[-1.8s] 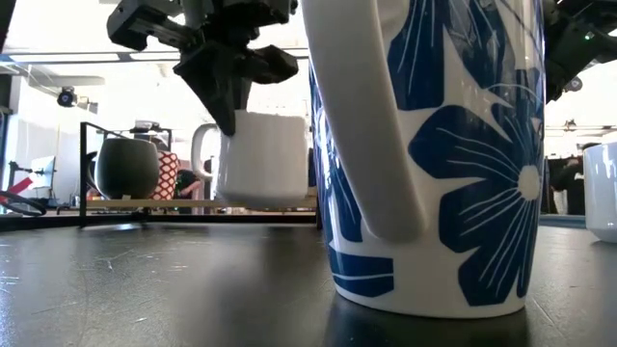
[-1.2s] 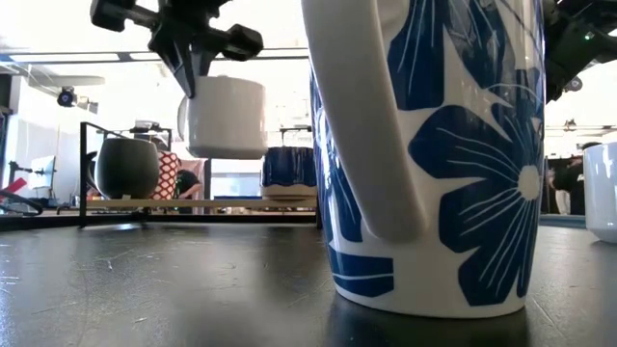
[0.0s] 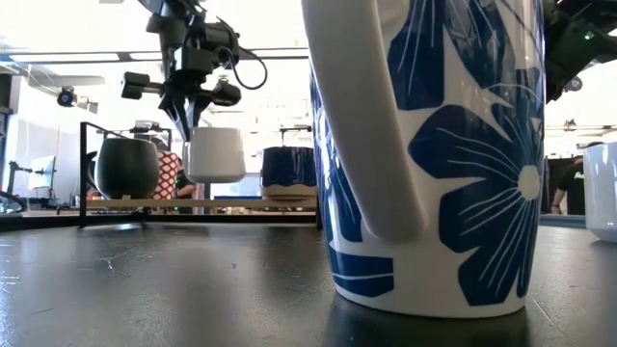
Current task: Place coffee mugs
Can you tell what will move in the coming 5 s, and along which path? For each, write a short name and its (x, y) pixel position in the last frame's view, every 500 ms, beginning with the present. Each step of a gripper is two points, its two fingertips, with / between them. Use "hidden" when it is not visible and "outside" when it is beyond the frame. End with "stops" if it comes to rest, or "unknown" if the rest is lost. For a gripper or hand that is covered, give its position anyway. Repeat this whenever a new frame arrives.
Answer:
white mug: (214, 155) (210, 166) (208, 174) stops
left gripper: (187, 142)/(193, 140) (184, 154)/(191, 152) (183, 162)/(190, 160) (184, 164)/(193, 162) (192, 150)/(201, 149) (202, 143)/(208, 143) (208, 147)/(214, 146) (215, 151)/(219, 150) (215, 154)/(219, 152) (212, 157)/(216, 155) (207, 160)/(211, 158)

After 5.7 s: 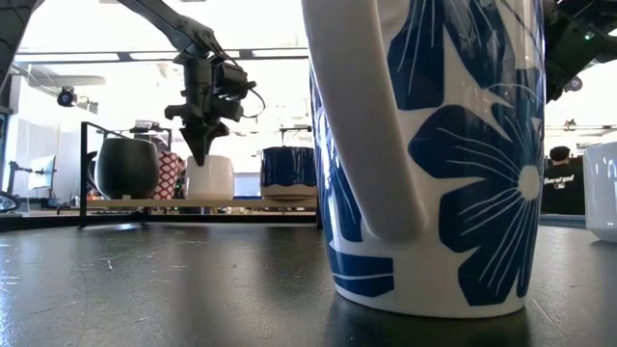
left gripper: (201, 166)/(204, 164) (193, 167)/(197, 165) (190, 166)/(194, 165) (188, 165)/(192, 163) (189, 161)/(194, 160) (199, 151)/(204, 149) (218, 131)/(222, 129) (239, 105)/(244, 103) (243, 84)/(249, 82) (232, 71)/(237, 69) (209, 67)/(215, 65)
right gripper: (516, 127)/(525, 130) (516, 127)/(525, 130) (516, 127)/(525, 130) (516, 127)/(525, 130) (516, 127)/(525, 130) (516, 127)/(525, 130) (516, 127)/(525, 130) (516, 127)/(525, 130) (516, 127)/(525, 130) (513, 123)/(524, 126) (500, 103)/(516, 107)

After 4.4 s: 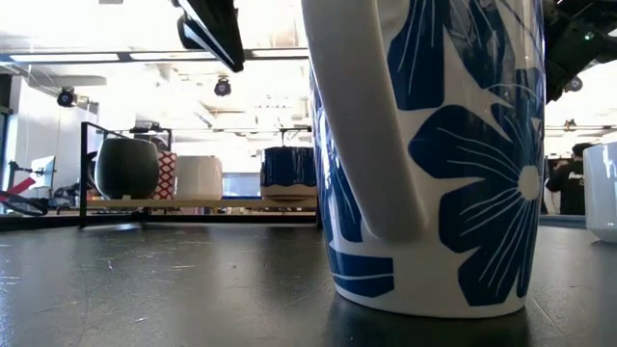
blue and white floral mug: (426, 135) (426, 135) (426, 135) (426, 135) (426, 135) (426, 135) (426, 135) (441, 133) (490, 104) (463, 119) (416, 146)
left gripper: (236, 72)/(242, 70) (213, 68)/(219, 66) (191, 63)/(197, 61) (168, 59)/(174, 57) (124, 51)/(132, 49) (83, 42)/(92, 40) (57, 39)/(67, 37) (55, 40)/(66, 38) (60, 39)/(71, 37) (66, 38)/(77, 36) (72, 38)/(83, 36)
right gripper: (516, 127)/(525, 130) (503, 107)/(517, 111) (490, 87)/(509, 92) (477, 67)/(501, 72) outside outside outside outside (357, 29)/(384, 14) (347, 63)/(371, 51) (335, 106)/(355, 97)

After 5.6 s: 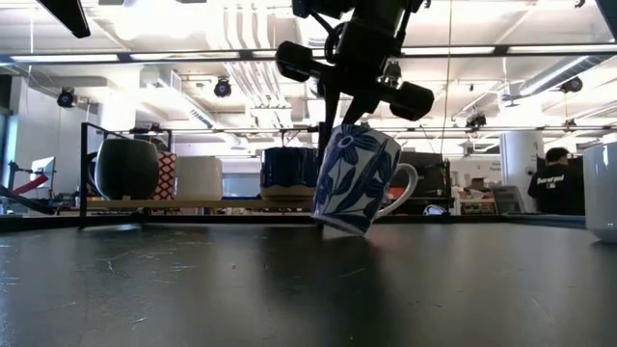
blue and white floral mug: (359, 179) (373, 181) (388, 183) (382, 183) (363, 183) (348, 187) (346, 187) (346, 187) (346, 187) (335, 169) (307, 125)
right gripper: (321, 157)/(336, 151) (336, 157)/(350, 153) (352, 157)/(364, 154) (347, 154)/(362, 151) (330, 148)/(349, 146) (322, 134)/(335, 132) (333, 111)/(337, 109) (341, 129)/(345, 127) (348, 147)/(353, 145) (344, 143)/(349, 142) (321, 107)/(327, 105)

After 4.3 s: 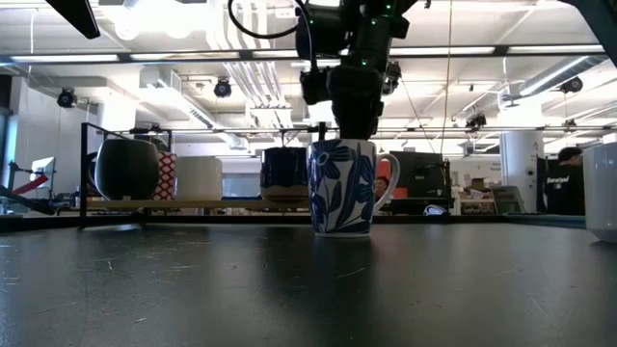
blue and white floral mug: (346, 187) (318, 142) (290, 98) (280, 81) (281, 83) (269, 97) (271, 142) (279, 181) (279, 185) stops
left gripper: (90, 40)/(100, 37) (88, 42)/(98, 39) (86, 44)/(95, 41) (105, 47)/(114, 44) (138, 51)/(146, 47) (154, 58)/(161, 54) (158, 61)/(164, 57) stops
right gripper: (353, 158)/(358, 156) (330, 122)/(336, 120) (308, 85)/(314, 83) (300, 73)/(306, 71) (302, 76)/(308, 74) (295, 88)/(301, 86) (288, 125)/(294, 123) (284, 157)/(290, 155) (283, 159)/(289, 157) (284, 160)/(290, 158) (286, 148)/(291, 146)

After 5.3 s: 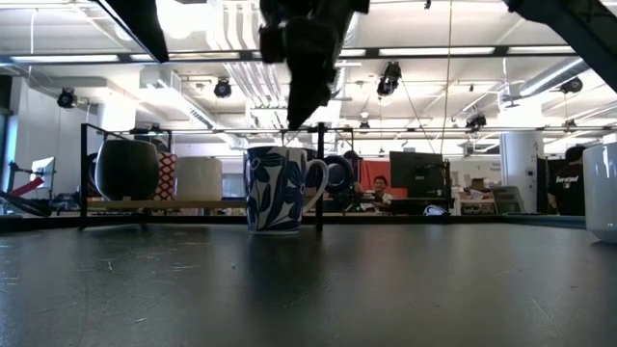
blue and white floral mug: (280, 190) (280, 190) (280, 190) (280, 189) (268, 182) (247, 171) (218, 153) (212, 151) (226, 163) (233, 167) (236, 170)
left gripper: (162, 63)/(169, 60) (206, 90)/(214, 87) (242, 125)/(250, 123) (254, 159)/(262, 156) (240, 155)/(247, 153) (222, 141)/(228, 139) (194, 128)/(202, 127) (189, 130)/(196, 128) (201, 146)/(208, 144) (209, 153)/(216, 151) (212, 155)/(219, 153)
right gripper: (290, 132)/(295, 129) (358, 118)/(362, 116) (424, 131)/(429, 130) (470, 154)/(475, 153) (485, 159)/(492, 158) stops

